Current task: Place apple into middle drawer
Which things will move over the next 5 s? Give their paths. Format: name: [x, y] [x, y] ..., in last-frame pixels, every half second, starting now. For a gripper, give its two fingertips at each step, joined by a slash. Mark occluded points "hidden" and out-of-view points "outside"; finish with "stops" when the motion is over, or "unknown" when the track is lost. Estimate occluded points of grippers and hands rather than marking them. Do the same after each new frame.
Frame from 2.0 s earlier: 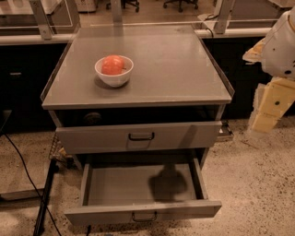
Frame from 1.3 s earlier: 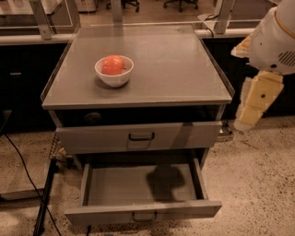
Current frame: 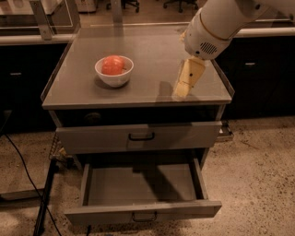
robot gripper with yellow fingers: [177, 99]/[180, 38] [170, 91]/[176, 35] [156, 77]/[166, 29] [144, 70]/[152, 29] [132, 63]/[138, 29] [127, 63]/[133, 31] [123, 66]/[128, 36] [120, 66]/[123, 41] [115, 67]/[118, 45] [112, 72]/[114, 49] [112, 78]/[113, 57]

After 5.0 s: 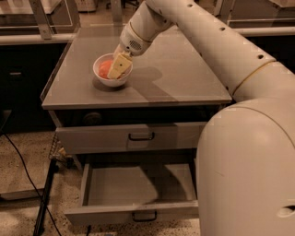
white bowl: [113, 70] [113, 71] [112, 72] [109, 73] [106, 74] [104, 75] [105, 75] [106, 72] stops
robot gripper with yellow fingers: [112, 78]/[113, 57] [112, 76]/[114, 55] [112, 73]/[114, 53] [111, 74]/[113, 53] [110, 76]/[112, 53] [109, 77]/[111, 52] [107, 77]/[110, 50] [107, 72]/[108, 53] [106, 73]/[107, 53] [105, 76]/[105, 54] [103, 77]/[104, 56]

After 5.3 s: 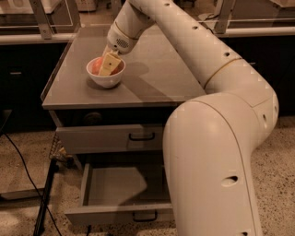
red apple: [104, 68] [103, 68] [104, 68] [104, 66] [105, 59] [109, 46] [119, 31] [133, 36] [137, 46] [138, 58] [138, 85]
robot gripper with yellow fingers: [102, 77]/[103, 57] [102, 78]/[102, 58] [102, 78]/[102, 58] [102, 77]/[102, 56] [102, 70]/[102, 49] [106, 57]/[105, 36] [117, 45]/[115, 19] [128, 52]/[128, 24] [132, 62]/[133, 33] [132, 74]/[134, 44] [132, 101]/[135, 71]

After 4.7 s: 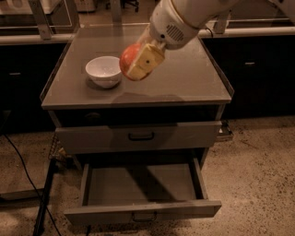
red apple: [138, 62] [138, 96] [138, 131] [138, 131] [139, 137] [145, 154] [152, 171] [149, 177] [151, 177] [150, 176] [147, 175]
robot gripper with yellow fingers: [132, 78]/[134, 48] [132, 112]/[136, 83] [132, 147]/[137, 118] [132, 146]/[137, 117] [133, 152]/[138, 124] [140, 168]/[145, 142] [147, 184]/[151, 159] [145, 190]/[149, 166] [146, 189]/[150, 165] [146, 187]/[149, 165] [144, 185]/[147, 164]

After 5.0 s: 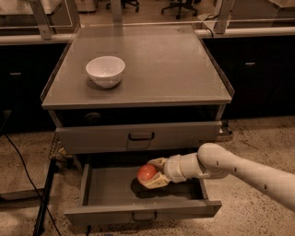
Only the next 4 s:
red apple: [147, 175] [146, 176] [146, 178] [145, 179] [144, 179] stops
robot gripper with yellow fingers: [144, 185]/[147, 164] [142, 187]/[145, 166] [142, 189]/[145, 168] [142, 189]/[144, 168] [142, 190]/[143, 169] stops

